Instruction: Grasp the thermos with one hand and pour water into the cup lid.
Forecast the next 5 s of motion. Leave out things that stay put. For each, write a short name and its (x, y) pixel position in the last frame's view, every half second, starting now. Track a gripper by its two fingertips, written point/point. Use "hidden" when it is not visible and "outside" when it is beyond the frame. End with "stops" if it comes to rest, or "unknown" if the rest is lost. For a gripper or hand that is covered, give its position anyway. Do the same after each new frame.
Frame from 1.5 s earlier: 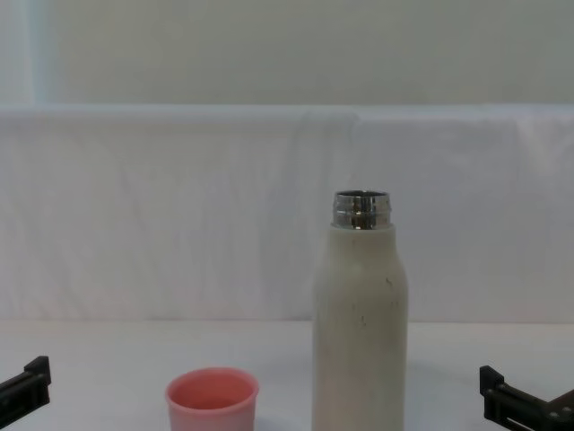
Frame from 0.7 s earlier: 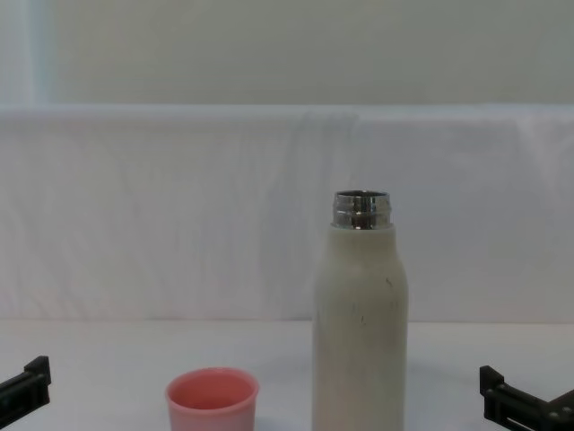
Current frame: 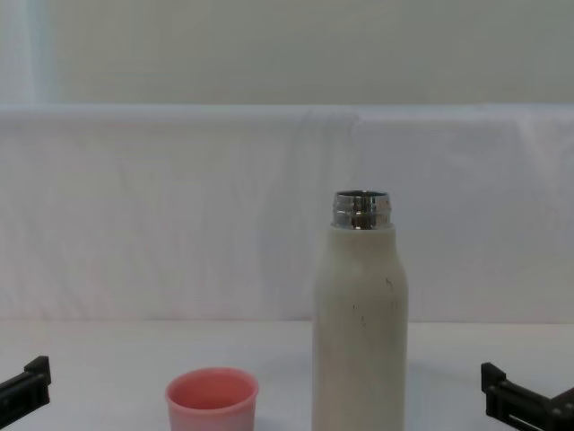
robot's right gripper: (485, 363)/outside (482, 347)/(571, 329) (436, 358)/(512, 334) (389, 360)/(463, 337) (362, 356)/(434, 339) (343, 348)/(415, 332) (328, 340)/(400, 324) (317, 340)/(389, 323) (311, 343)/(383, 326) (307, 342)/(378, 325) (304, 340)/(376, 324)

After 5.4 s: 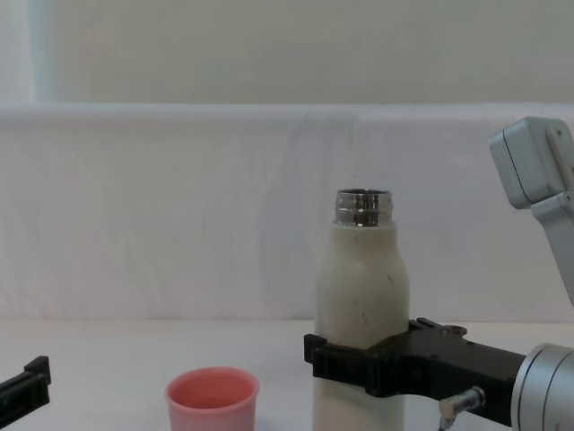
cream thermos bottle: (362, 328) (363, 328) (364, 328) (386, 321) (406, 314) (390, 315) (371, 329) (366, 338) (361, 347) stops
robot's right gripper: (305, 338)/(376, 323) (307, 338)/(375, 323) (306, 338)/(374, 323) (330, 332)/(399, 310) (356, 320)/(422, 278) (339, 328)/(394, 270) (325, 348)/(371, 278) (328, 361)/(364, 283) (330, 376)/(360, 295) (329, 384)/(353, 300) (334, 386)/(354, 301)

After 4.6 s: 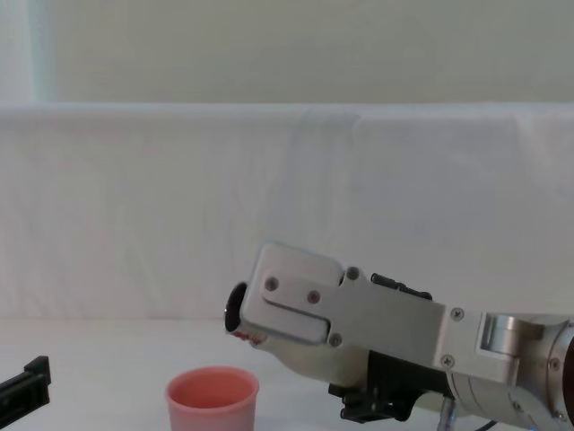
cream thermos bottle: (357, 349) (357, 347) (357, 345) (358, 345) (358, 346) (353, 342) (349, 339) (349, 336) (350, 334) (350, 331) (350, 329)
robot's right gripper: (330, 384)/(354, 299) (335, 386)/(354, 301) (335, 380)/(351, 296) (338, 381)/(349, 296) (341, 382)/(349, 297) (337, 379)/(343, 294) (333, 377)/(337, 293) (333, 372)/(336, 288) (337, 372)/(337, 288) (337, 368)/(335, 284) (335, 366)/(332, 282)

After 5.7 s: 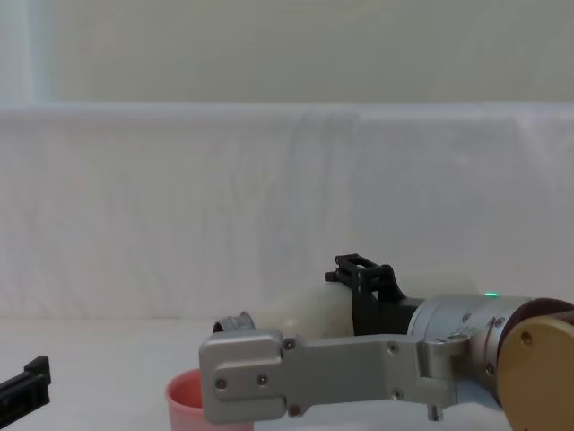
cream thermos bottle: (348, 324) (345, 321) (340, 316) (340, 313) (341, 310) (339, 309) (346, 310) (359, 299) (373, 289) (391, 290) (402, 292)
robot's right gripper: (335, 361)/(329, 278) (334, 358)/(328, 275) (328, 353)/(322, 271) (329, 350)/(323, 269) (329, 349)/(323, 267) (329, 347)/(322, 265) (335, 348)/(328, 266) (335, 344)/(342, 261) (349, 305)/(385, 225) (370, 300)/(430, 237) (349, 292)/(419, 265)

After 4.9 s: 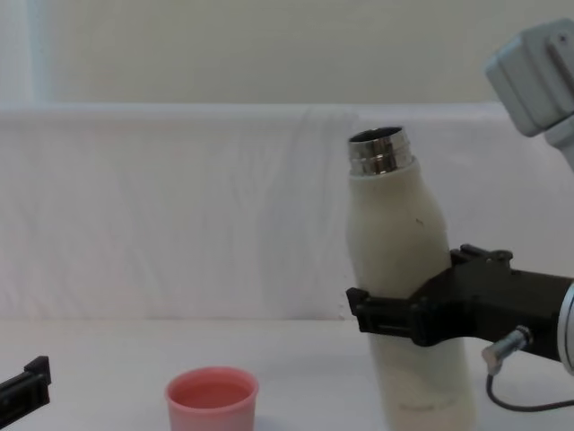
cream thermos bottle: (405, 291) (389, 298) (368, 301) (347, 308) (341, 313) (338, 318) (340, 321) stops
robot's right gripper: (351, 291)/(421, 257) (340, 292)/(407, 278) (314, 291)/(378, 282) (297, 303)/(361, 293) (288, 310)/(352, 299) (288, 316)/(353, 303) (290, 323)/(354, 309) (290, 323)/(354, 309) (289, 324)/(356, 309) (289, 325)/(356, 311) (304, 321)/(372, 306)

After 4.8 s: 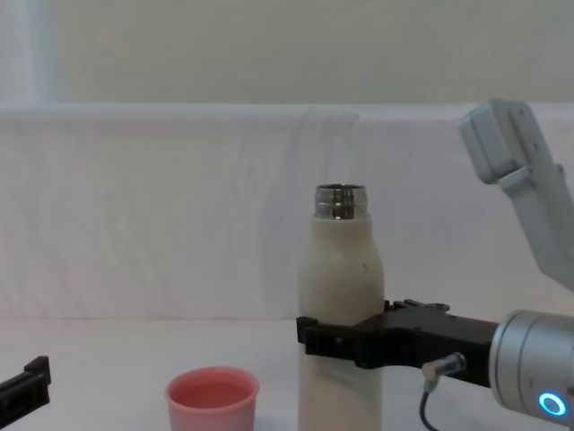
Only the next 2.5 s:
robot's right gripper: (298, 321)/(365, 307) (315, 327)/(384, 311) (372, 343)/(444, 325) (433, 380)/(507, 362) stops

